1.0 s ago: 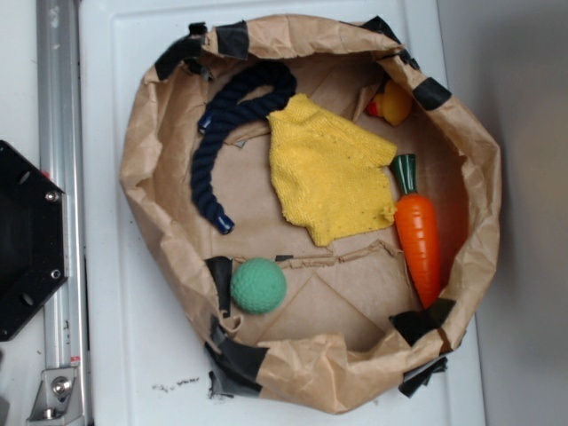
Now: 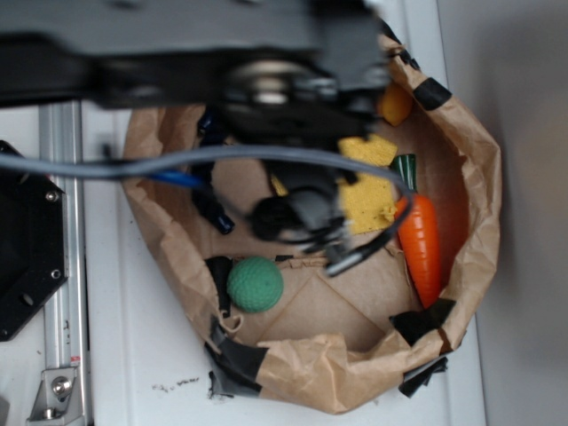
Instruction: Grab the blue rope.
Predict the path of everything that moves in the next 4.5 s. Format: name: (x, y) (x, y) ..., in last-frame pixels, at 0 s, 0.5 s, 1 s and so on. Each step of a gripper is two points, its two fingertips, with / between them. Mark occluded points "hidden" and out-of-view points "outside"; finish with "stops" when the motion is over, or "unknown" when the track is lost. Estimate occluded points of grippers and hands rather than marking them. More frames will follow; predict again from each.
dark blue rope: (238, 130) (238, 130) (240, 130) (240, 130) (243, 128) (272, 118) (289, 110) (290, 120) (314, 169) (329, 200)
yellow cloth: (328, 171) (328, 171) (328, 171) (328, 171) (330, 170) (342, 172) (347, 171) (348, 178) (375, 204) (403, 220)
green ball: (255, 284) (248, 282) (212, 271) (220, 264) (236, 259) (237, 233) (247, 201) (248, 211) (270, 225) (275, 165)
black robot gripper: (300, 197)/(304, 124) (294, 208)/(292, 140) (211, 185)/(206, 130) (225, 179)/(216, 127) (240, 174)/(228, 129) (267, 151)/(261, 116) (279, 124)/(281, 105) (275, 134)/(280, 115) (310, 175)/(311, 155) (331, 202)/(331, 181)

